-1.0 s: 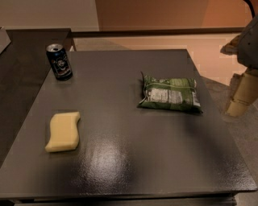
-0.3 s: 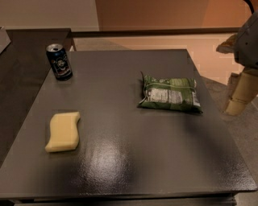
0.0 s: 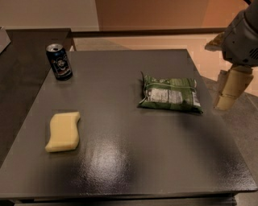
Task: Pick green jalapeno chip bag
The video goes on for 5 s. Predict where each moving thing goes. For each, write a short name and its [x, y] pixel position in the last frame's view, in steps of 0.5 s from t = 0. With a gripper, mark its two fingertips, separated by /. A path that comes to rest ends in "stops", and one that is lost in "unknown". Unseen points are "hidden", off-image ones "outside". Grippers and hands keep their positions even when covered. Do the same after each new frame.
green jalapeno chip bag: [171, 94] [171, 94] [171, 94] [171, 94] [171, 94] [171, 94] [171, 94] [170, 92] [169, 90] [169, 79] [170, 65]
robot gripper: [218, 111]/[206, 48] [203, 105]/[189, 48] [189, 100]/[175, 50] [181, 100]/[168, 53] [177, 105]/[166, 59] [174, 111]/[163, 69] [171, 114]/[162, 78] [168, 107]/[163, 80] [165, 99]/[164, 82] [164, 87]/[163, 71] [165, 74]/[163, 57]

